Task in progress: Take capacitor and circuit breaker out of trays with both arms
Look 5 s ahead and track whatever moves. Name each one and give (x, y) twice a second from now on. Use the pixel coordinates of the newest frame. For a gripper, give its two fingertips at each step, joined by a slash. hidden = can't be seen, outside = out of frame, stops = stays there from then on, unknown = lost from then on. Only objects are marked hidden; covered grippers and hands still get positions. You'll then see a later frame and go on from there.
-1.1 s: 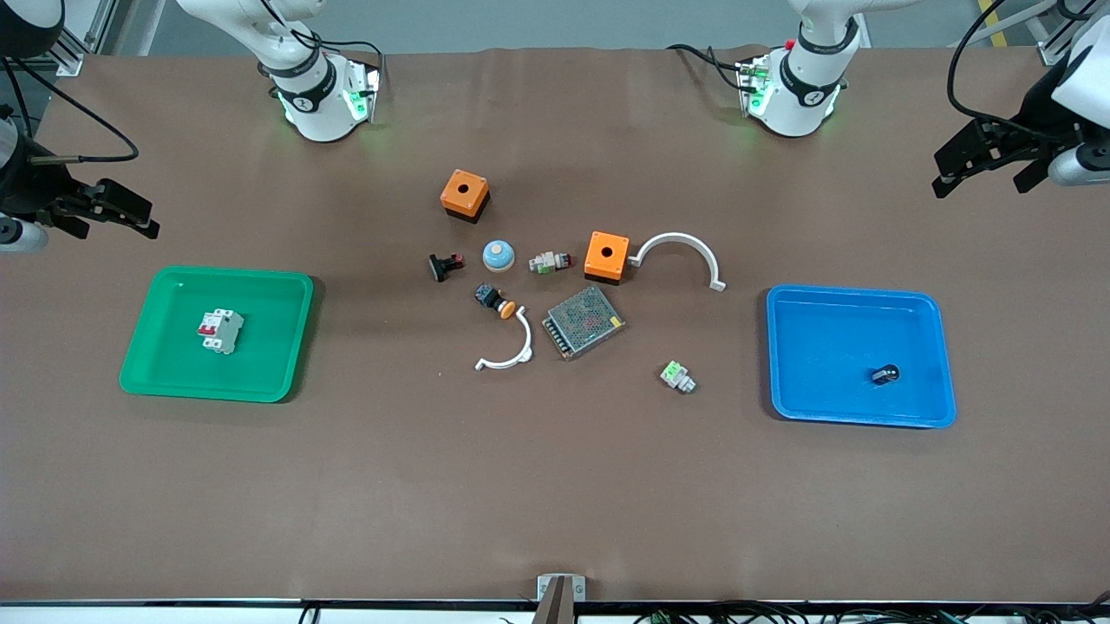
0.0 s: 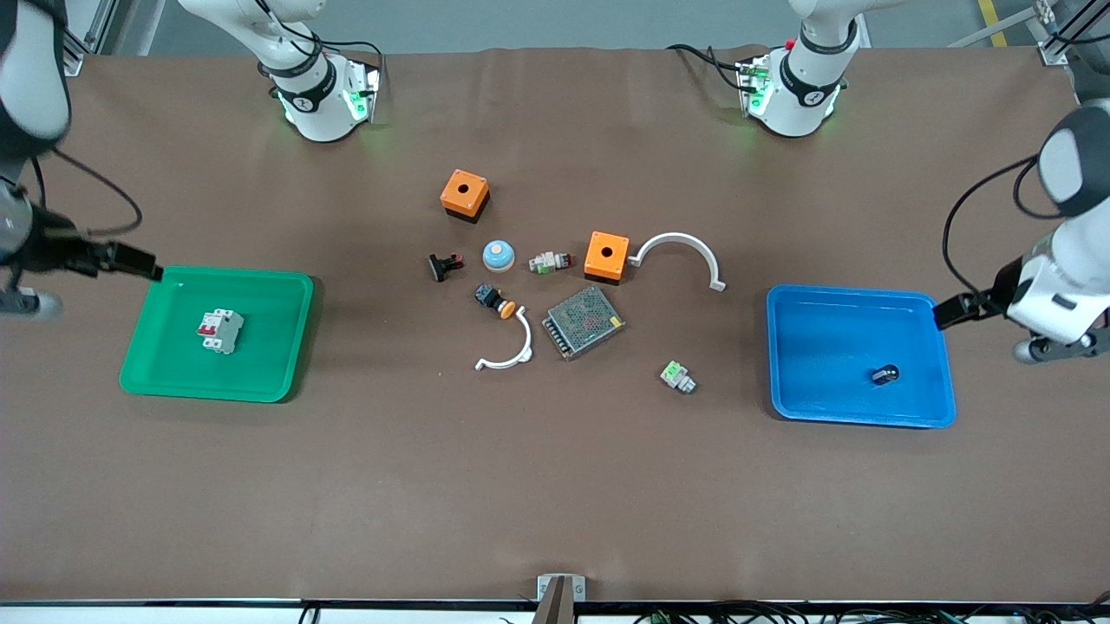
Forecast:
white and red circuit breaker: (220, 331) (220, 331) (220, 331) (220, 331) (223, 331) (304, 339) (392, 340) (433, 339) (451, 337) stops
small black capacitor: (885, 374) (885, 374) (885, 374) (885, 374) (881, 373) (768, 332) (680, 311) hidden hidden (664, 312) (664, 312)
robot's left gripper: (940, 324)/(1000, 313) (897, 365)/(945, 355) (871, 379)/(907, 372) (873, 378)/(895, 374) (876, 382)/(893, 379) (773, 338)/(790, 332) (680, 309)/(696, 301) (655, 312)/(668, 303) (655, 326)/(677, 311) (719, 371)/(764, 343) (852, 381)/(910, 355)
robot's right gripper: (100, 271)/(158, 275) (112, 323)/(161, 329) (167, 331)/(210, 337) (202, 331)/(234, 336) (215, 330)/(233, 331) (291, 337)/(310, 339) (390, 337)/(409, 339) (437, 337)/(456, 338) (439, 339)/(462, 342) (392, 344)/(439, 353) (267, 348)/(320, 354)

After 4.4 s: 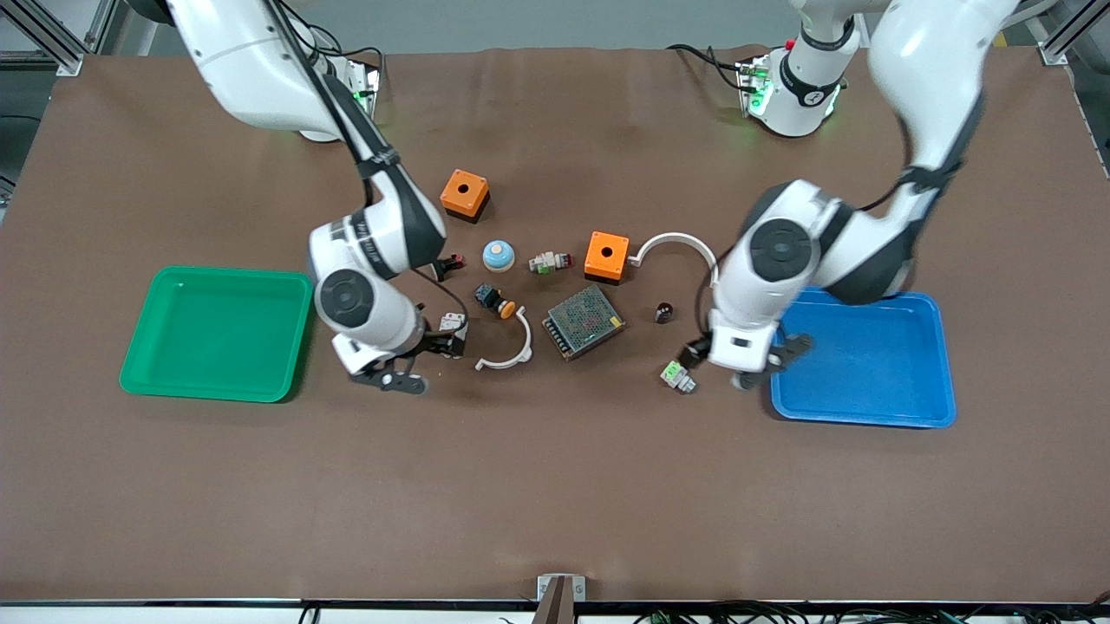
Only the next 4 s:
robot's left gripper: (692, 362)/(733, 335) (828, 384)/(882, 355) (900, 335)/(971, 314) (953, 259)/(1032, 246) (964, 222)/(1041, 213) (928, 210)/(1004, 206) stops
robot's right gripper: (407, 342)/(452, 350) (298, 350)/(350, 357) (171, 331)/(227, 332) (115, 320)/(174, 320) (128, 322)/(189, 320) (125, 296)/(188, 293) (105, 244)/(170, 241) (92, 229)/(158, 227) (74, 223)/(139, 222)

